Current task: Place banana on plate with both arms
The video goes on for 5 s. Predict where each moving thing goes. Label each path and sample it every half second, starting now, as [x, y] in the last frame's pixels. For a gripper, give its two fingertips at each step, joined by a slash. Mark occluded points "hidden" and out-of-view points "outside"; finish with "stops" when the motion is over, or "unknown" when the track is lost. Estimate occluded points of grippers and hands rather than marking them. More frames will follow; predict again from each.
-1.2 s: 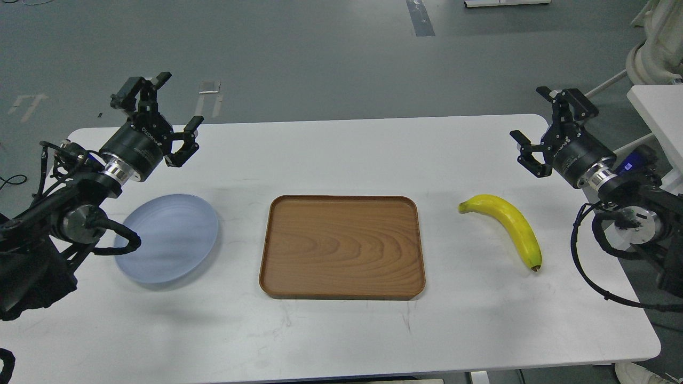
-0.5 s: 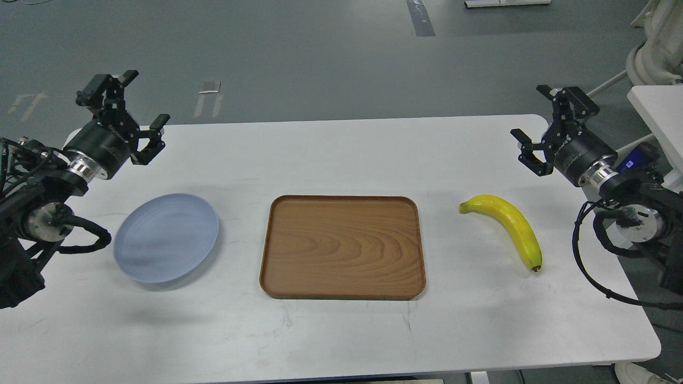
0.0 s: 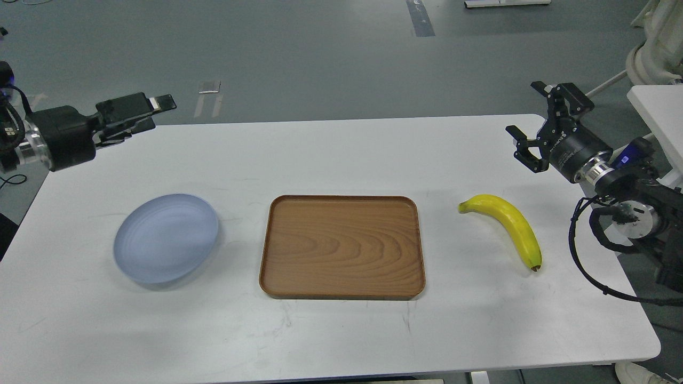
light blue plate: [166, 239] [166, 239] [166, 239] [168, 239] [185, 221] [242, 180] [292, 209] [341, 239] stops
robot's left gripper: [167, 96]/[151, 116] [144, 206]/[108, 203] [137, 229]/[105, 229] [127, 226]/[124, 226] [127, 223]/[127, 223] [211, 155]/[211, 155] [304, 190]/[304, 190] [310, 205]/[310, 205] [320, 212]/[291, 200] [273, 72]/[269, 109] [165, 80]/[193, 118]
robot's right gripper: [538, 84]/[512, 125] [532, 85]/[507, 126] [532, 87]/[506, 127] [530, 90]/[506, 131] [530, 89]/[506, 129] [534, 86]/[510, 126] [535, 90]/[511, 130] [538, 91]/[514, 131] [540, 90]/[516, 130] [537, 93]/[514, 133] [506, 117]/[516, 148]

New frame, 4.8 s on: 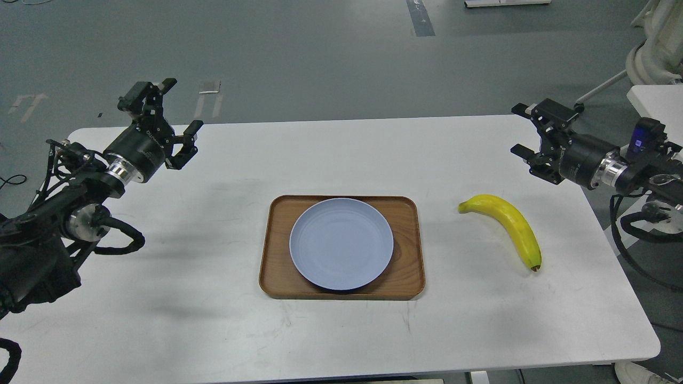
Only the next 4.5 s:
yellow banana: [509, 224] [509, 224] [509, 224] [508, 221] [480, 206] [384, 199] [349, 227] [351, 225] [348, 229] [346, 233]
robot's right gripper: [520, 106]/[514, 145] [490, 186]/[523, 184] [494, 221]/[527, 207] [507, 230]/[510, 228] [490, 195]/[490, 195] [377, 202]/[378, 201] [348, 230]/[351, 227] [346, 234]/[366, 219] [343, 174]/[375, 168] [454, 86]/[448, 125]

